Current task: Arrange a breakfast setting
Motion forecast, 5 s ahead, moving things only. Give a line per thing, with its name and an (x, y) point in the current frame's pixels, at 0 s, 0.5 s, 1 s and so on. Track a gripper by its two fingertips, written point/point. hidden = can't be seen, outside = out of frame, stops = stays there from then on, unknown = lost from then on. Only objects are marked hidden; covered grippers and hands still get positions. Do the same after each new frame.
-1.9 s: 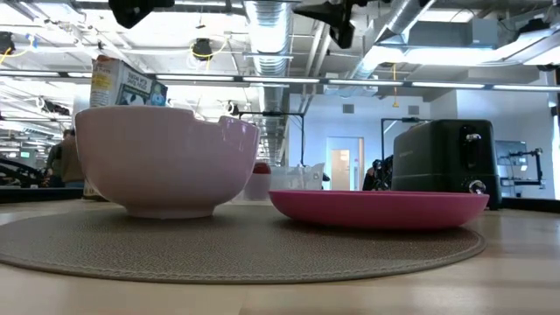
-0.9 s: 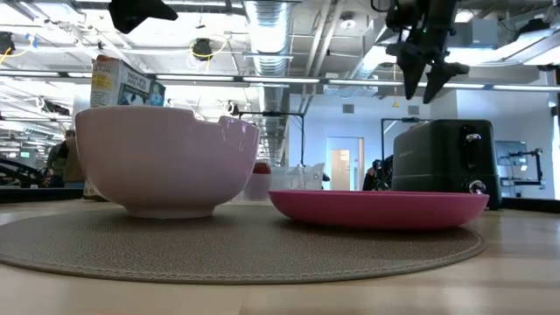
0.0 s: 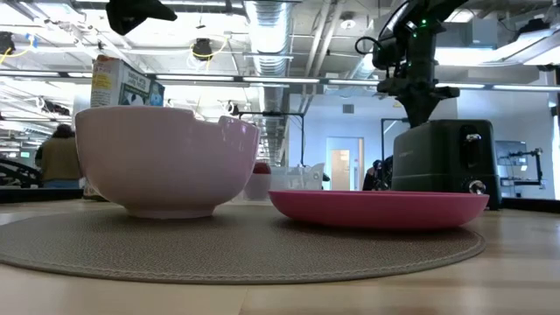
slice of toast: hidden hidden hidden (381, 44) (361, 54) (363, 110) (375, 164) (376, 182) hidden hidden hidden
robot's right gripper: (419, 130)/(424, 130) (426, 125)/(428, 125) (414, 73)/(416, 74) (382, 10)/(382, 13) (368, 17)/(368, 21) (375, 76)/(375, 81) (378, 130)/(380, 134) (384, 174)/(387, 178) (375, 175)/(382, 183) (379, 145)/(393, 171) (342, 33)/(344, 65)

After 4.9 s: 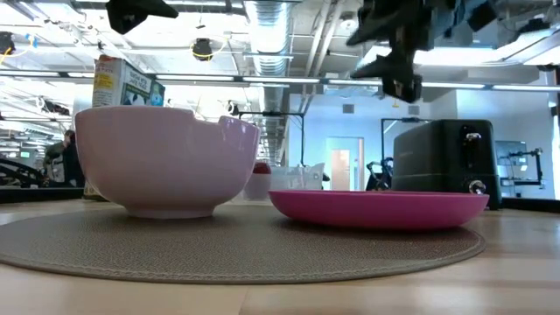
red apple: (257, 181) (257, 181) (257, 181) (257, 181) (257, 181) (257, 181) (257, 181) (257, 181) (257, 181) (258, 170) (267, 128)
robot's right gripper: (351, 46)/(354, 78) (309, 9)/(310, 44) (261, 12)/(271, 60) (235, 48)/(250, 85) (231, 83)/(251, 106) (235, 111)/(256, 127) (246, 158)/(270, 168) (247, 162)/(270, 169) (251, 165)/(269, 168) (254, 163)/(269, 165) (262, 113)/(274, 117)

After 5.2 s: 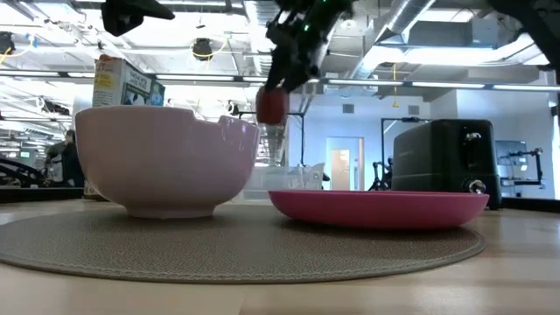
red apple: (272, 105) (287, 95) (289, 142) (286, 179) (280, 182) stops
robot's left gripper: (172, 16)/outside (172, 17)/outside (172, 16)/outside (172, 17)/outside (172, 17)/outside (172, 17)/outside (192, 10)/outside (225, 2)/outside (228, 10)/outside (229, 5)/outside (229, 5)/outside
robot's right gripper: (269, 89)/(280, 95) (292, 75)/(297, 85) (295, 128)/(300, 135) (286, 161)/(294, 164) (280, 158)/(291, 162) (293, 125)/(300, 133) (345, 22)/(344, 54) outside/(477, 16) outside outside outside

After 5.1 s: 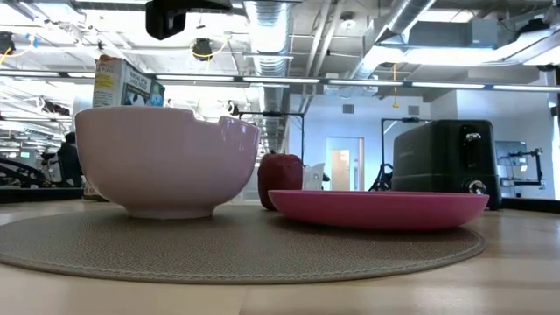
robot's left gripper: (229, 5)/outside (229, 6)/outside (229, 6)/outside (229, 6)/outside (229, 6)/outside (229, 5)/outside outside outside outside outside outside

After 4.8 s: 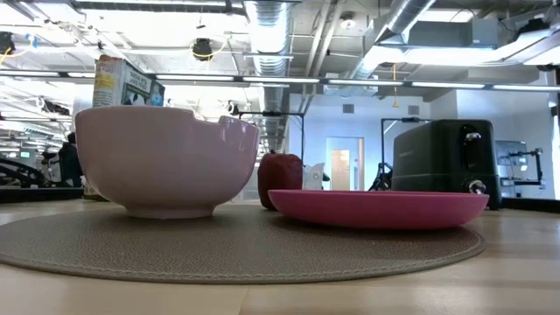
teal and white striped utensil: hidden hidden hidden hidden hidden hidden hidden hidden (19, 73) (24, 144) (27, 164)
robot's left gripper: outside outside outside outside outside outside outside outside (61, 64)/(61, 64) (72, 122)/(72, 122) (86, 155)/(86, 155)

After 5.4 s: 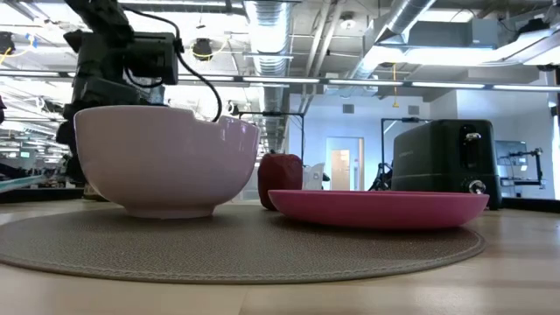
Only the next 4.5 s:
teal and white striped utensil: (29, 180) (37, 190) (47, 194) (45, 197) (45, 201) (47, 205) (48, 208) stops
robot's left gripper: (92, 175)/(92, 175) (101, 183)/(101, 183) (113, 185)/(113, 185) (112, 186)/(112, 186) (109, 195)/(109, 195) (104, 196)/(112, 194) (115, 194)/(122, 192) (106, 204)/(114, 202) (101, 203)/(110, 202) (99, 204)/(107, 203)

